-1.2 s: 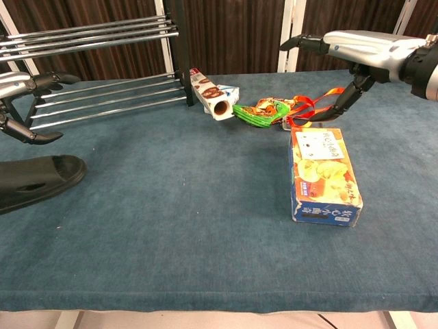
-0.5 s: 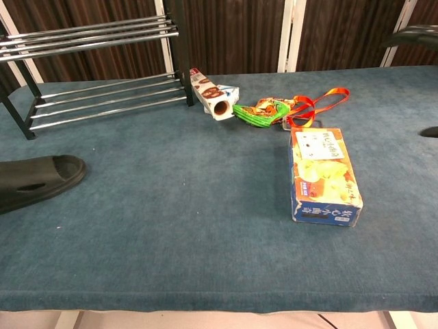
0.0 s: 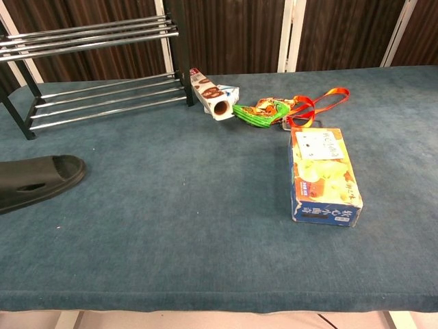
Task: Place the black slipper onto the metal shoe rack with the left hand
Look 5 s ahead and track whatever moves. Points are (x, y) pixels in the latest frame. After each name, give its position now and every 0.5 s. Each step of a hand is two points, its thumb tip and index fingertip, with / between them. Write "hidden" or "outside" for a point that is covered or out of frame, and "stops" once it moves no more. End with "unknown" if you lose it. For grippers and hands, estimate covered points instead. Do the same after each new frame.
black slipper: (16, 185) (16, 185) (15, 184) (22, 179) (42, 150) (64, 110) (81, 92) (76, 82) (75, 80) (80, 80) (90, 84)
left robot hand: outside outside outside outside outside (50, 136)/(46, 115) (78, 109)/(68, 96) (76, 95)/(65, 82) (79, 90)/(67, 77) (85, 85)/(72, 77) (89, 81)/(75, 80)

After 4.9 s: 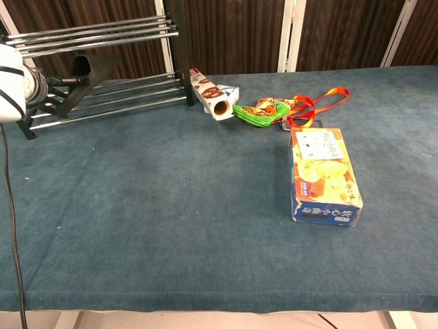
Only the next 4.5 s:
black slipper: (86, 82) (107, 95) (112, 97) stops
left robot hand: (87, 81)/(73, 80) (96, 79)/(81, 82) (118, 80)/(99, 75) (89, 94)/(72, 80) (67, 127)/(53, 98) (96, 136)/(86, 107) (114, 132)/(101, 106) (137, 125)/(126, 102) (127, 126)/(126, 94) (37, 122)/(57, 63)

